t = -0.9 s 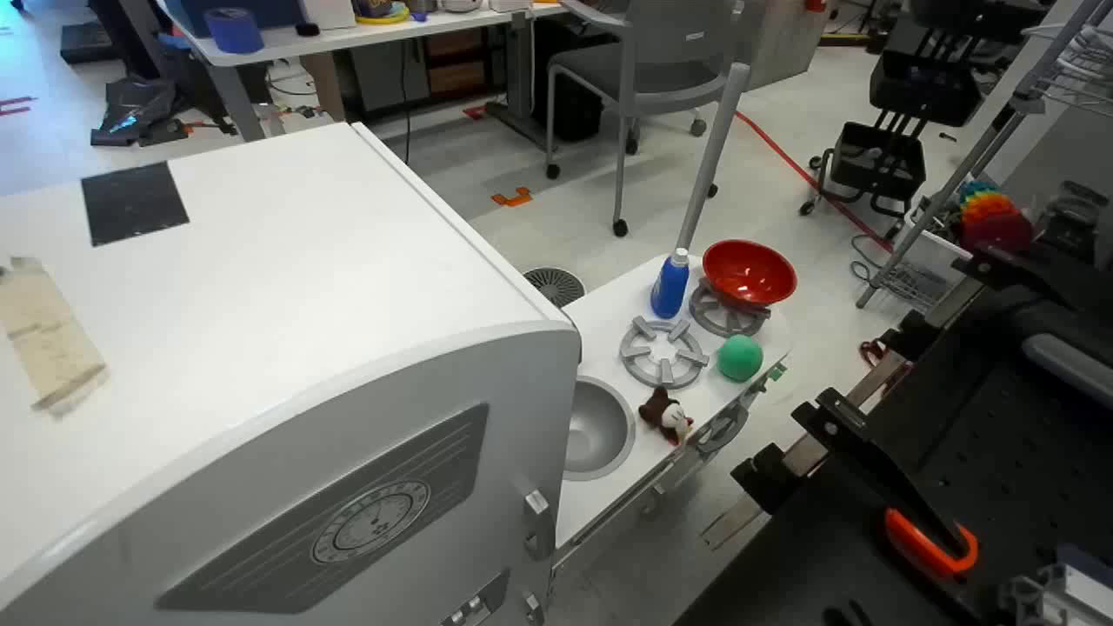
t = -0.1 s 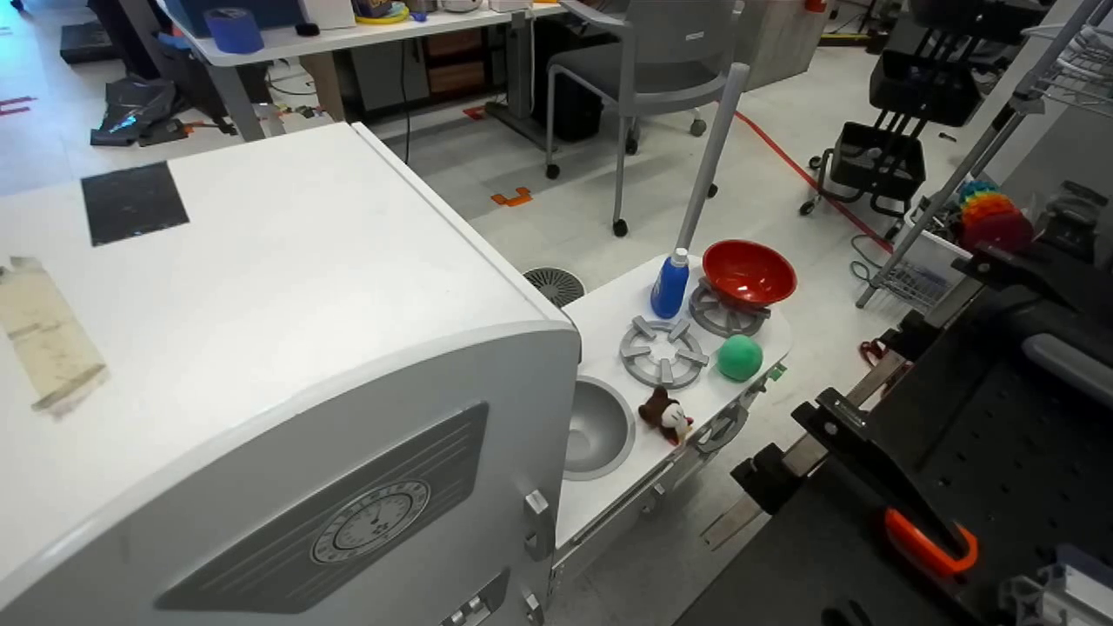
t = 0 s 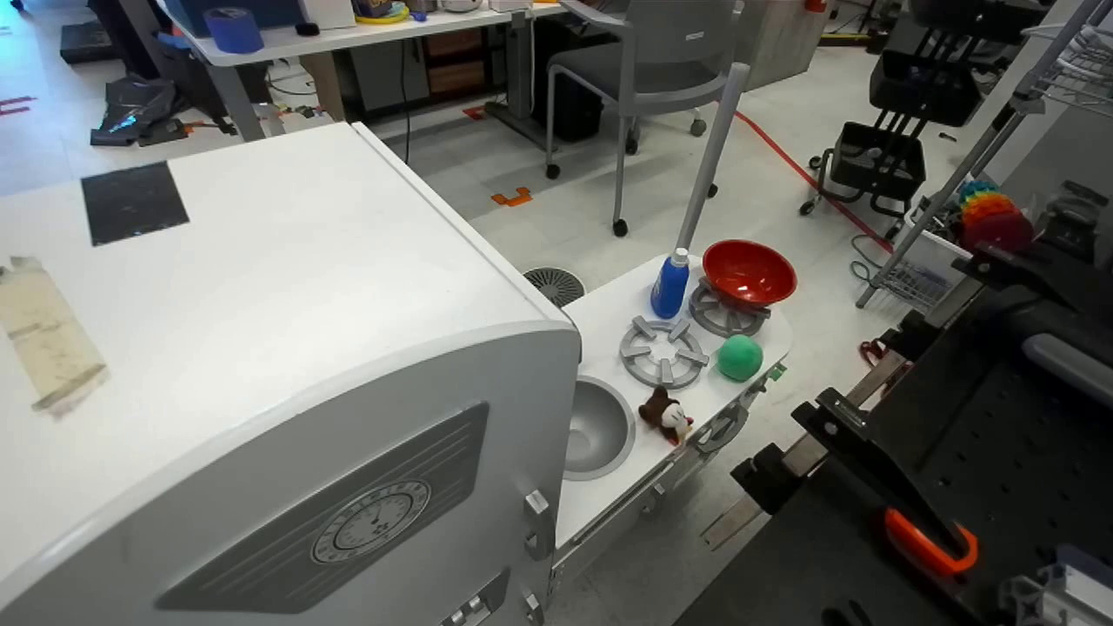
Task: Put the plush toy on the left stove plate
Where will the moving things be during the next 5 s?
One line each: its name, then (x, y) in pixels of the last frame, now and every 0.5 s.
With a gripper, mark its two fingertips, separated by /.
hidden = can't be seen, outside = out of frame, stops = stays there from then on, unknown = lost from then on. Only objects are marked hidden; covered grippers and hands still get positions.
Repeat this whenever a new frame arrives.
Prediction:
brown and white plush toy: (666, 416) (666, 416) (666, 416) (666, 416) (666, 416) (666, 416) (667, 416) (673, 419) (652, 387) (644, 338) (673, 324)
gripper: outside (842, 93)/(730, 118) (750, 212)/(670, 233) (695, 312)/(631, 331) (671, 376)/(610, 397) (675, 397)/(619, 421) (676, 389)/(629, 408) (673, 401)/(657, 406) (654, 392)/(651, 393) (636, 317)/(632, 318) (668, 306)/(664, 306)

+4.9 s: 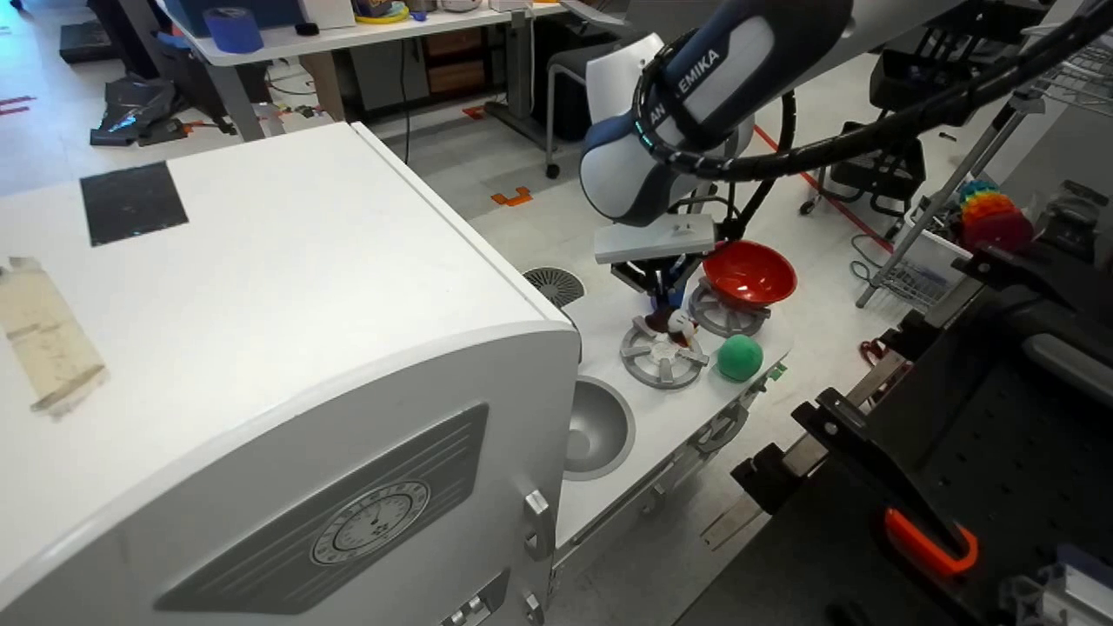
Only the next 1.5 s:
brown and white plush toy: (671, 323) (684, 325) (680, 337) (676, 346)
gripper: (666, 304)/(662, 305) (682, 307)/(678, 307) (695, 310)/(662, 312) (687, 331)/(628, 337)

